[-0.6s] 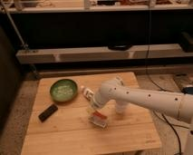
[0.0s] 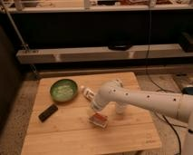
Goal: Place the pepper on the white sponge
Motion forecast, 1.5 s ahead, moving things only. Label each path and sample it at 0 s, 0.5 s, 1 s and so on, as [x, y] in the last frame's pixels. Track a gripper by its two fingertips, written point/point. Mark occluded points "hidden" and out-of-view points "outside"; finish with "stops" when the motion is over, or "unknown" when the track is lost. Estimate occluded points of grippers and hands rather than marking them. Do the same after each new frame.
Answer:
red pepper: [99, 117] [99, 118] [97, 120] [94, 124]
robot's right gripper: [90, 109]/[89, 112] [92, 106]/[87, 116] [93, 104]/[86, 118] [93, 104]/[86, 118]

